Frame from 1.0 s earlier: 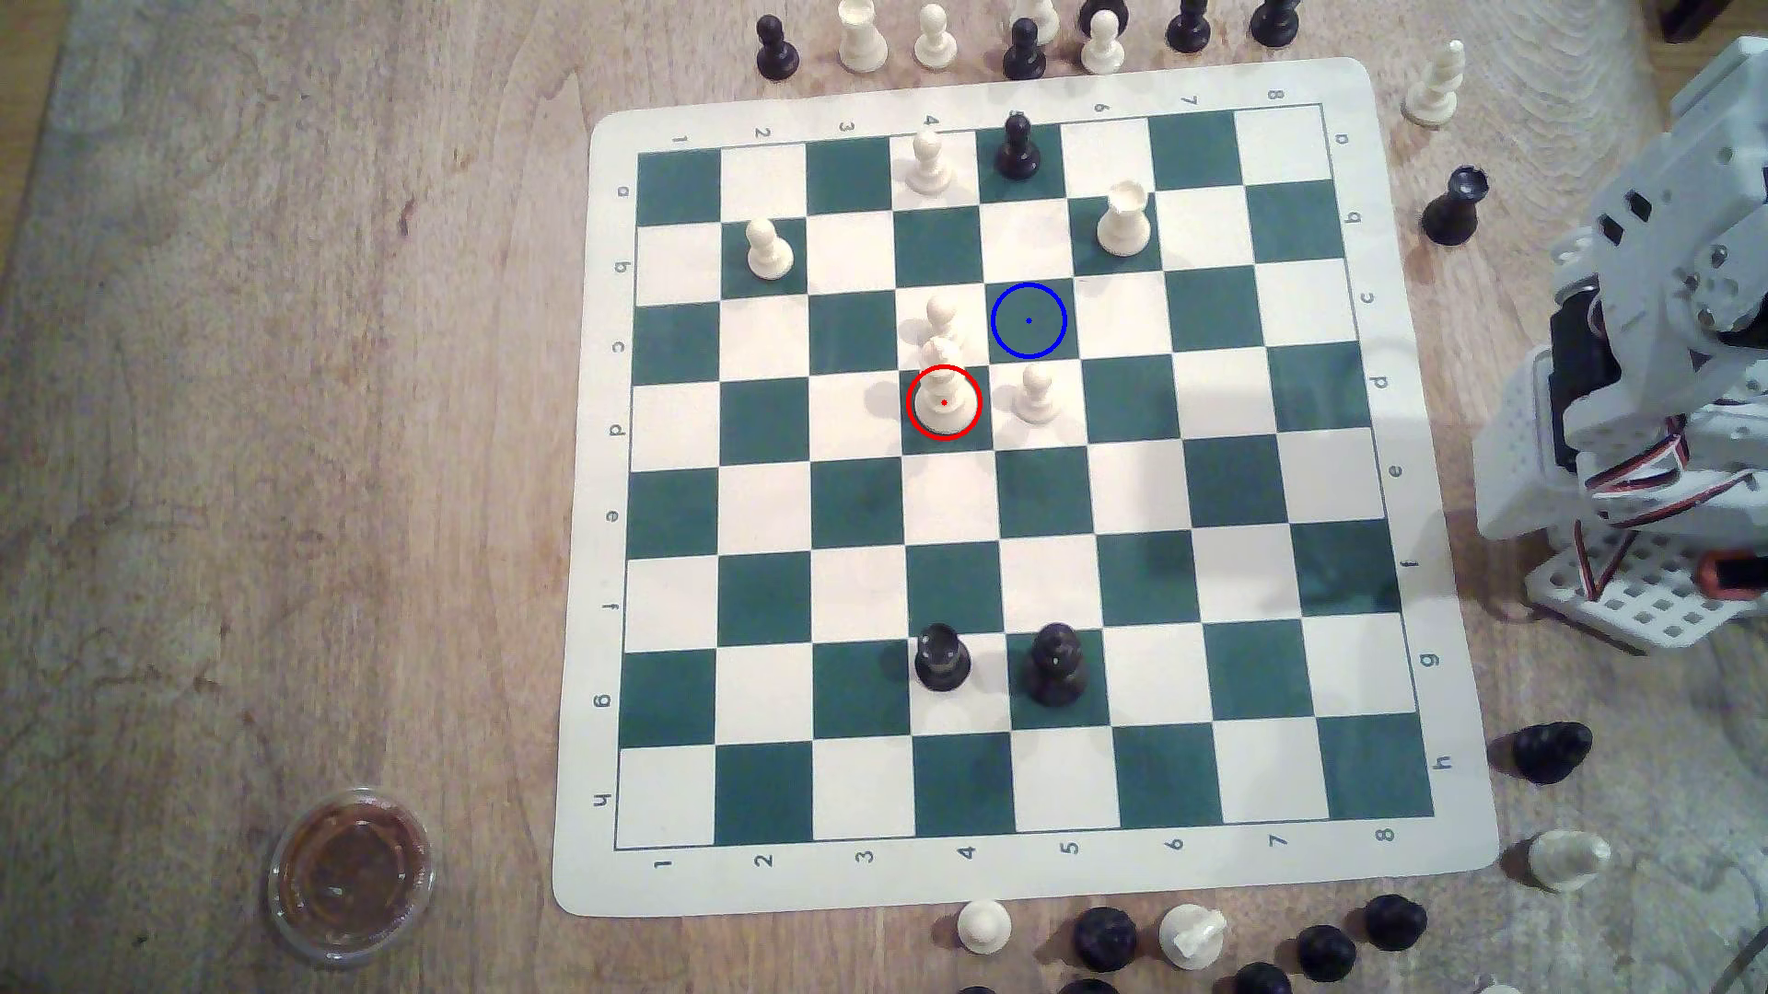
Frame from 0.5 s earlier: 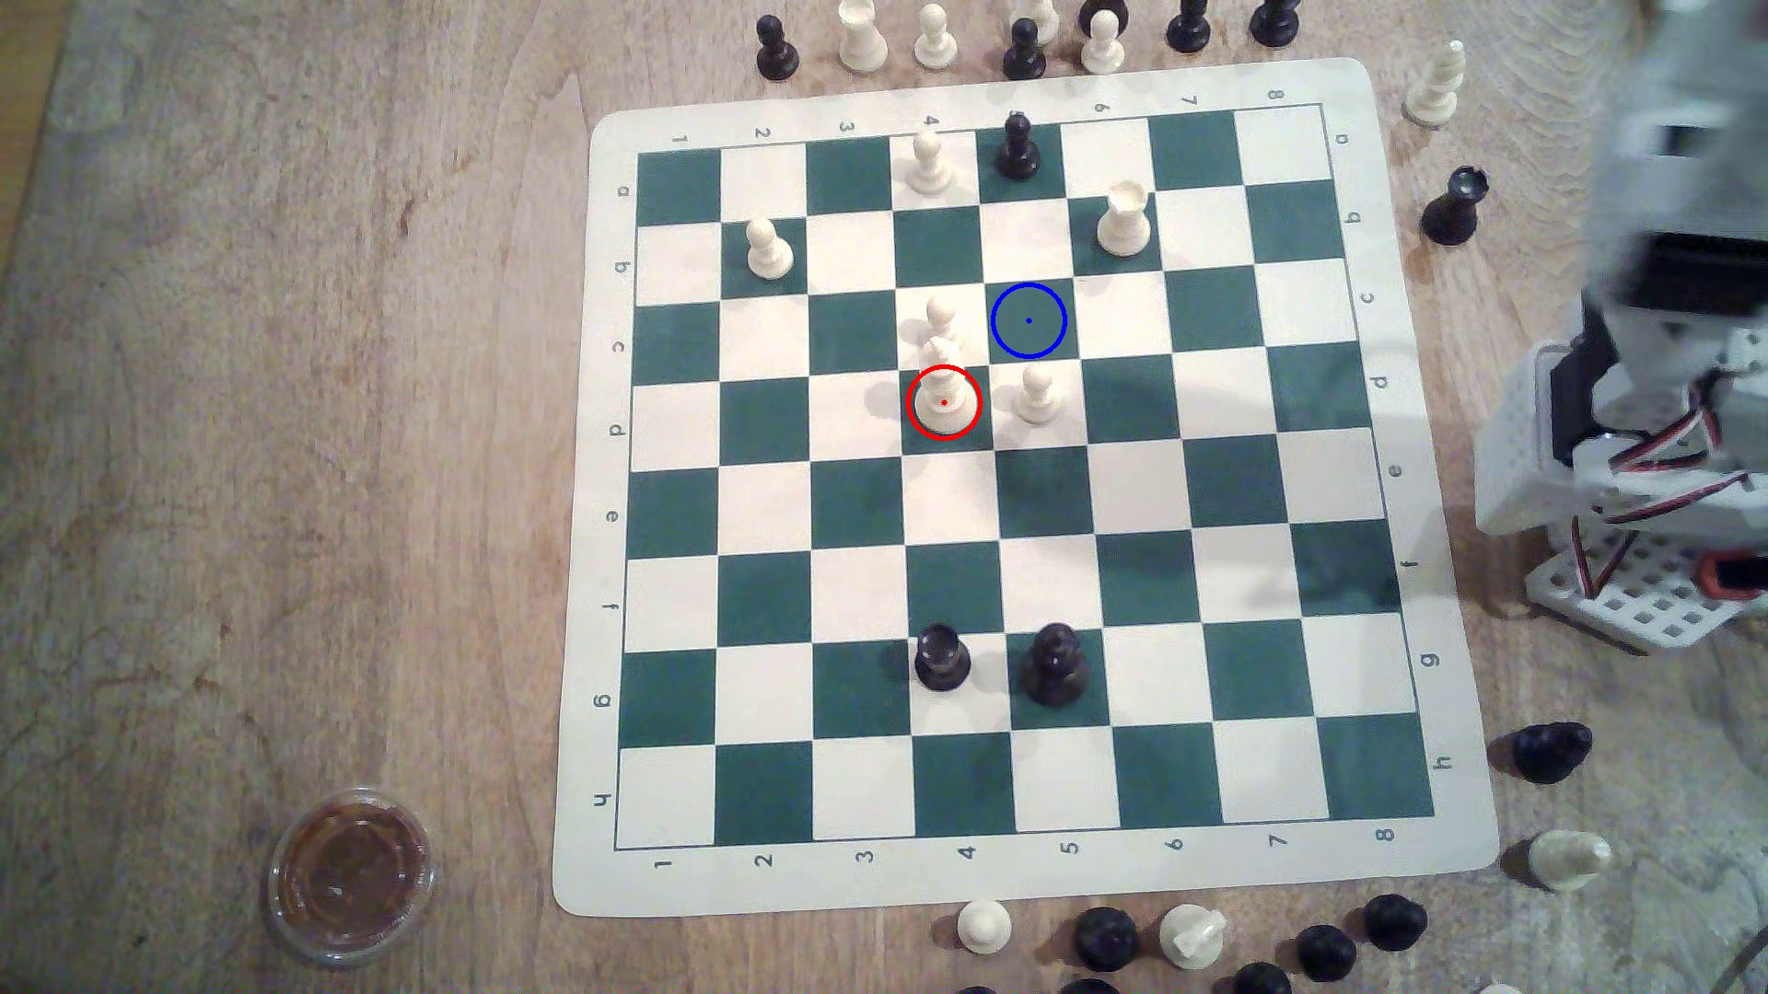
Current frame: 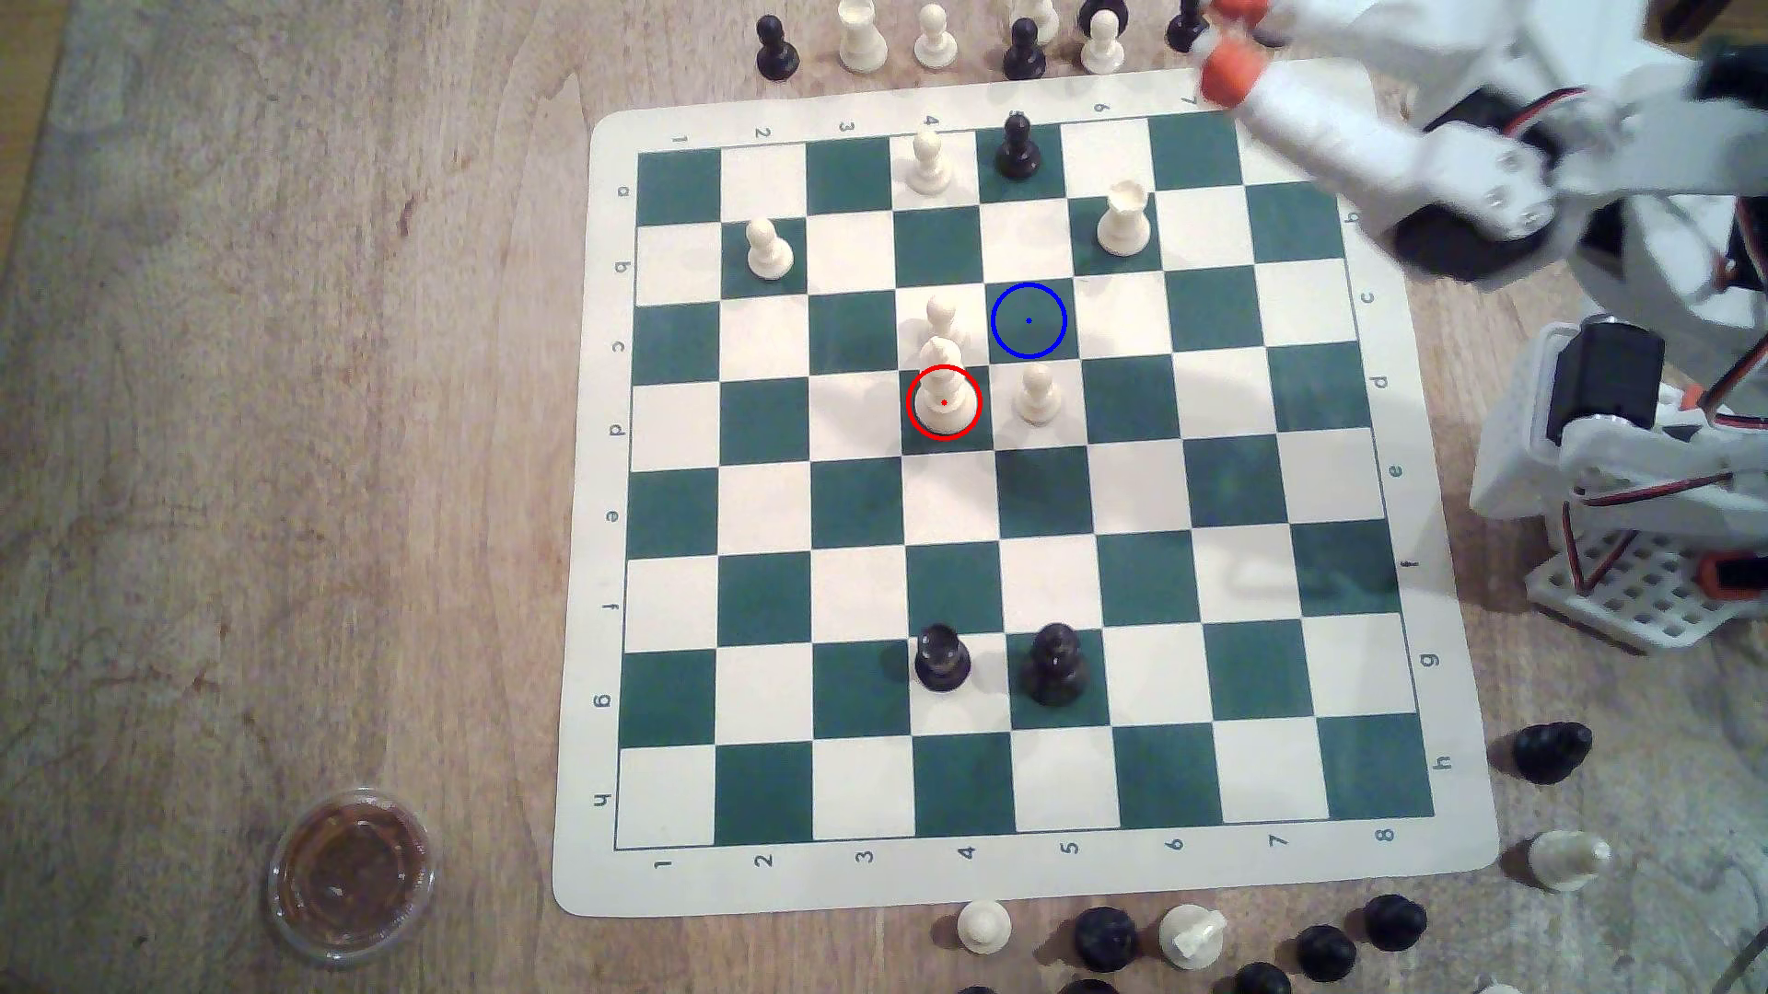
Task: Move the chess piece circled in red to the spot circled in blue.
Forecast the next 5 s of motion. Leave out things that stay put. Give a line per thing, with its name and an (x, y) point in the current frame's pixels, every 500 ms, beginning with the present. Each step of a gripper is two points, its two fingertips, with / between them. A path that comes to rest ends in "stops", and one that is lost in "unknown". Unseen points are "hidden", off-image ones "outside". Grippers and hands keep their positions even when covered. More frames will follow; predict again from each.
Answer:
white chess king: (942, 387) (942, 387) (942, 387) (942, 387) (942, 387) (942, 387) (942, 387) (942, 387) (943, 387) (954, 374) (976, 348)
gripper: (1140, 96)/(1145, 79) (1076, 227)/(1082, 203) (998, 314)/(1018, 267) (962, 364)/(989, 301) (959, 388)/(981, 332) (938, 403)/(956, 351) (913, 371)/(932, 321) (919, 378)/(936, 331) (919, 377)/(928, 353) (936, 373)/(945, 349) (973, 294)/(982, 268)

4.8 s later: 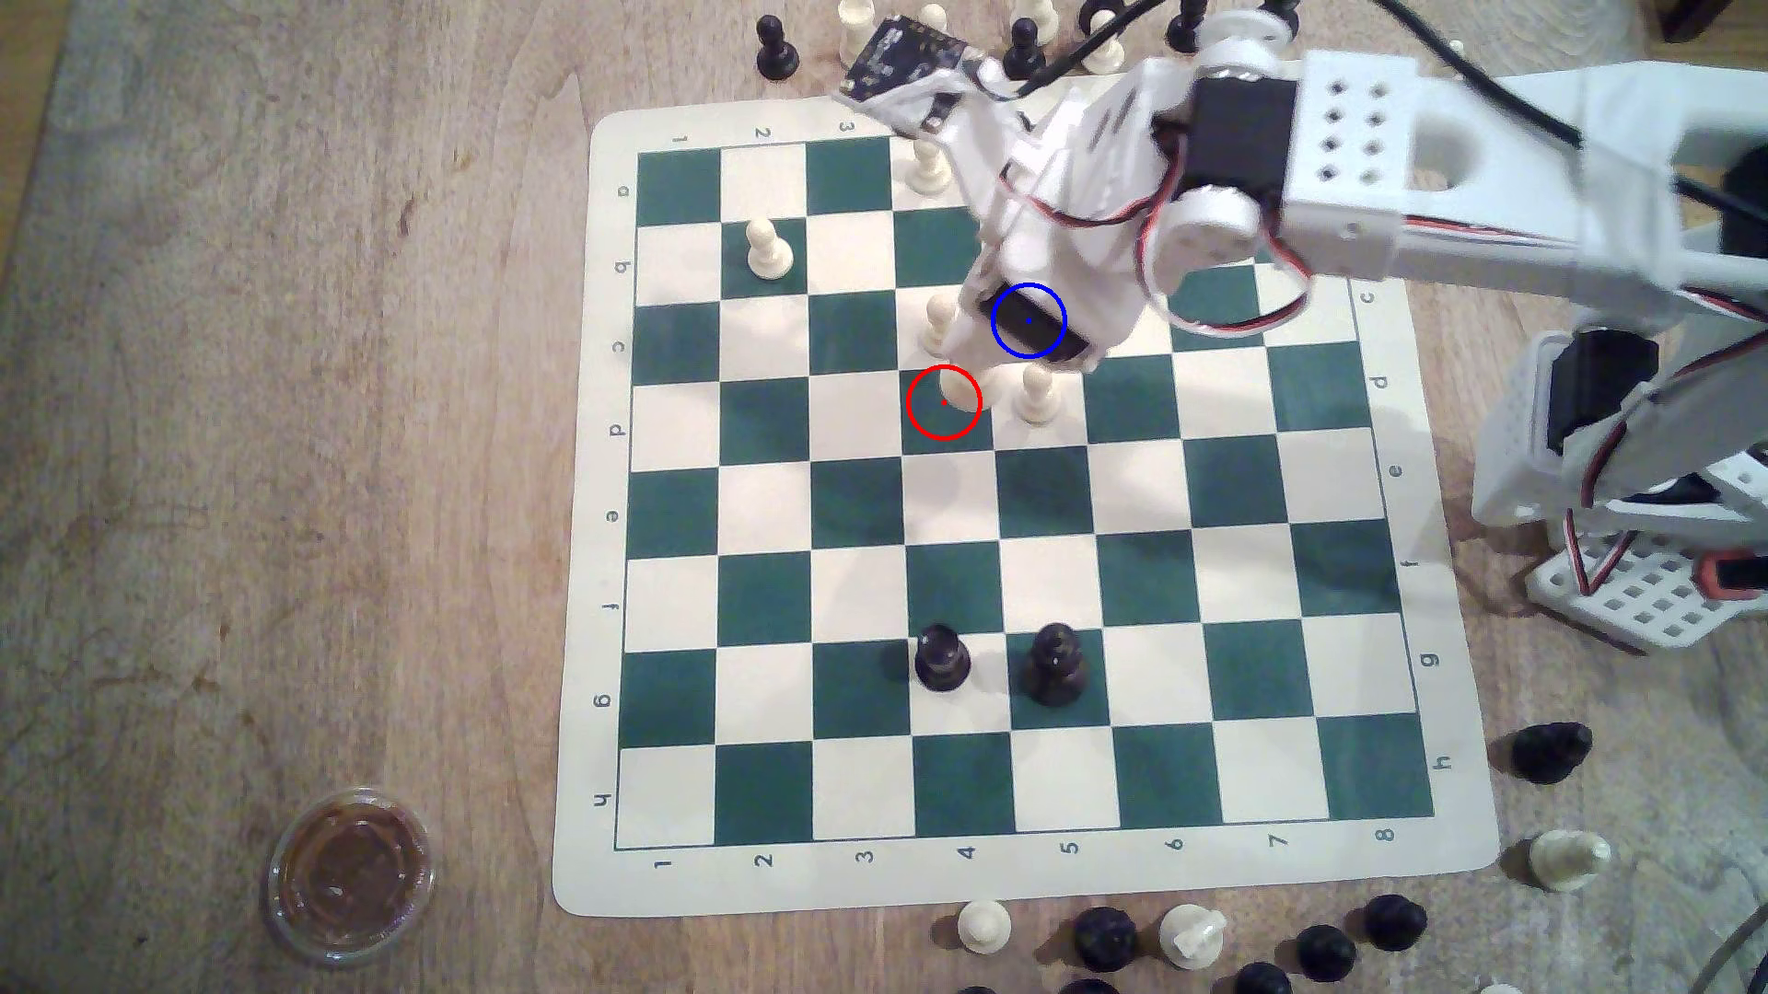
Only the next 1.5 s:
white chess king: (967, 356) (989, 335) (1010, 315) (1028, 298)
gripper: (955, 350)/(964, 325) (1010, 266)/(1020, 242) (997, 274)/(1008, 251) (1002, 284)/(1012, 262)

